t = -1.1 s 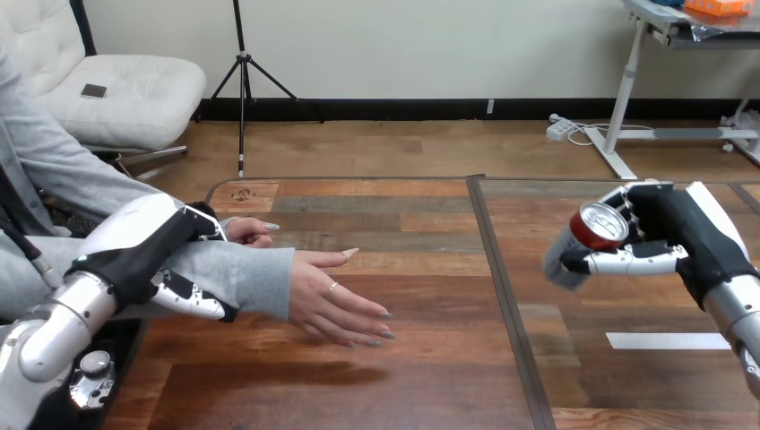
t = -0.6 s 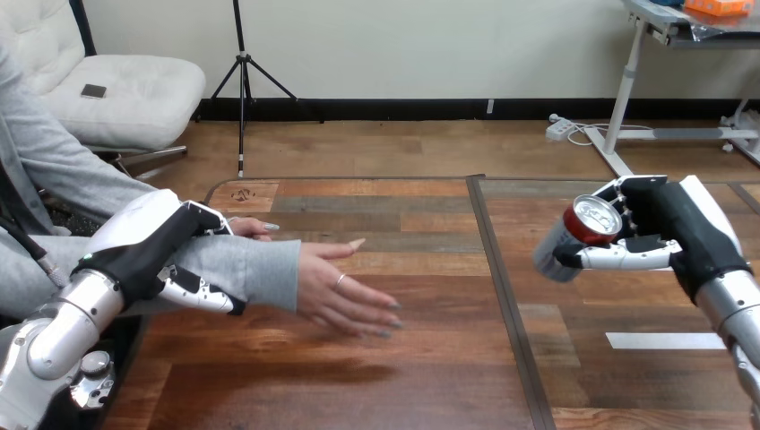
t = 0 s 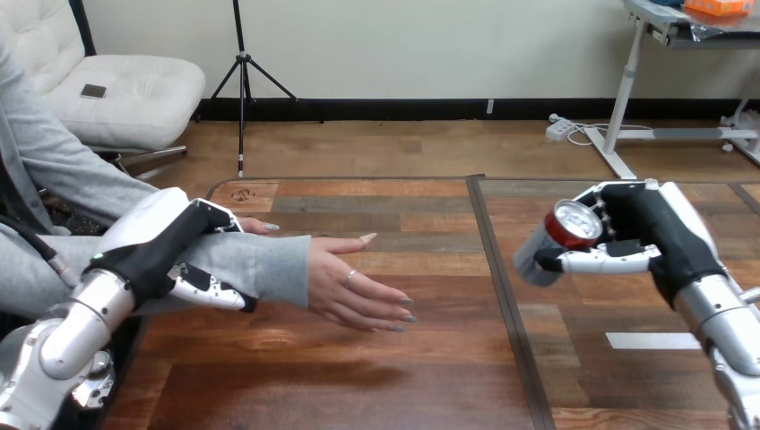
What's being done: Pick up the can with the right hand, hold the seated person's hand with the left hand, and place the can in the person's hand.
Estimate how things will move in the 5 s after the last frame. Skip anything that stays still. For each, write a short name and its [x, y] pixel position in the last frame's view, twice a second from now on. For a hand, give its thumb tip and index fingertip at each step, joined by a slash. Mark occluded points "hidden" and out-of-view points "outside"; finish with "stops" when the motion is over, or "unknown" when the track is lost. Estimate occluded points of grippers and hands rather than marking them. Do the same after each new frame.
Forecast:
silver and red can: [557, 242] [541, 245] [524, 247] [505, 249] [486, 250] [472, 256] [463, 258] [458, 260] [452, 261] [448, 260] [447, 254]
left robot hand: [252, 305]/[242, 236] [266, 305]/[257, 238] [282, 306]/[272, 238] [296, 305]/[286, 237] [309, 304]/[299, 235] [317, 302]/[308, 234] stops
right robot hand: [536, 258]/[568, 208] [520, 261]/[551, 210] [503, 263]/[534, 213] [485, 265]/[515, 213] [466, 268]/[496, 215] [450, 276]/[480, 219] [441, 280]/[470, 222] [436, 281]/[464, 223] [431, 282]/[457, 225] [426, 282]/[453, 224] [423, 277]/[452, 219]
person's right hand with ring: [373, 238]/[410, 301] [387, 236]/[425, 303] [404, 237]/[442, 306] [420, 235]/[457, 307] [432, 234]/[469, 307] [439, 236]/[475, 306] [442, 240]/[474, 305] [441, 246]/[469, 305] [441, 252]/[464, 304] [439, 253]/[459, 302] [436, 249]/[455, 297]

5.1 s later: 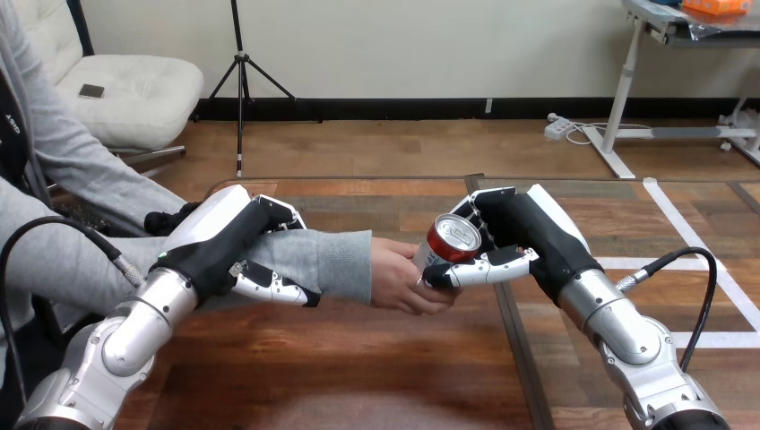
silver and red can: [447, 253] [445, 248] [437, 242] [429, 236] [409, 240] [375, 264] [339, 277] [304, 277] [301, 278] stops
left robot hand: [316, 301]/[305, 234] [315, 295]/[302, 230] [329, 275]/[314, 210] [342, 256]/[325, 190] [352, 238]/[334, 175] [346, 225]/[333, 167] [320, 233]/[318, 183] [286, 252]/[298, 215] [265, 262]/[285, 230] [243, 271]/[272, 245] [216, 268]/[249, 240]
right robot hand: [423, 276]/[451, 217] [424, 268]/[451, 214] [425, 253]/[442, 203] [427, 237]/[432, 193] [435, 212]/[429, 186] [454, 188]/[433, 176] [481, 189]/[449, 172] [511, 203]/[471, 175] [517, 234]/[470, 209] [524, 266]/[469, 244] [540, 270]/[480, 249]
person's right hand with ring: [436, 248]/[455, 296] [433, 244]/[454, 291] [425, 241]/[449, 283] [417, 238]/[444, 275] [395, 240]/[427, 276] [361, 261]/[393, 296] [324, 273]/[358, 307] [289, 272]/[327, 305] [284, 273]/[322, 306] [280, 274]/[318, 306] [278, 274]/[317, 306]

